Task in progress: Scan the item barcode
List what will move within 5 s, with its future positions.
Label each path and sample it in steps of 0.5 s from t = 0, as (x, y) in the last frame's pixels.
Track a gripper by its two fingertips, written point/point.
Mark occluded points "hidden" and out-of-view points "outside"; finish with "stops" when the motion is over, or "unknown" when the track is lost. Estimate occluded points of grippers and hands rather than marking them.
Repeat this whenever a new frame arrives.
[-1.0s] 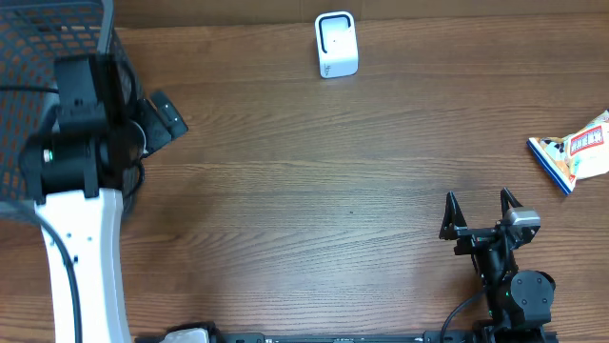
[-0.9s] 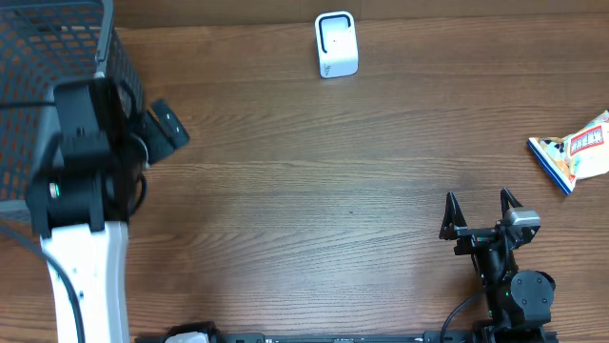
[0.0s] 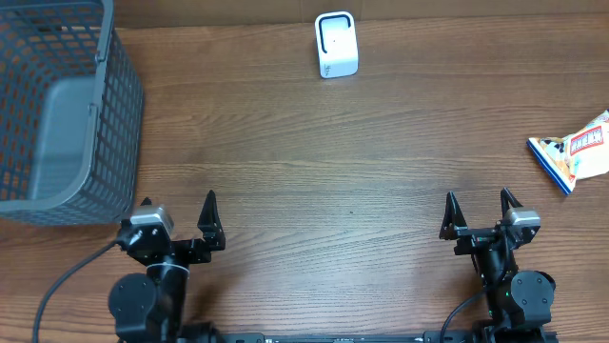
robot's left gripper: (152, 201)/(207, 194) (156, 196)/(209, 191) (166, 195)/(217, 192) (171, 204)/(220, 199) stops

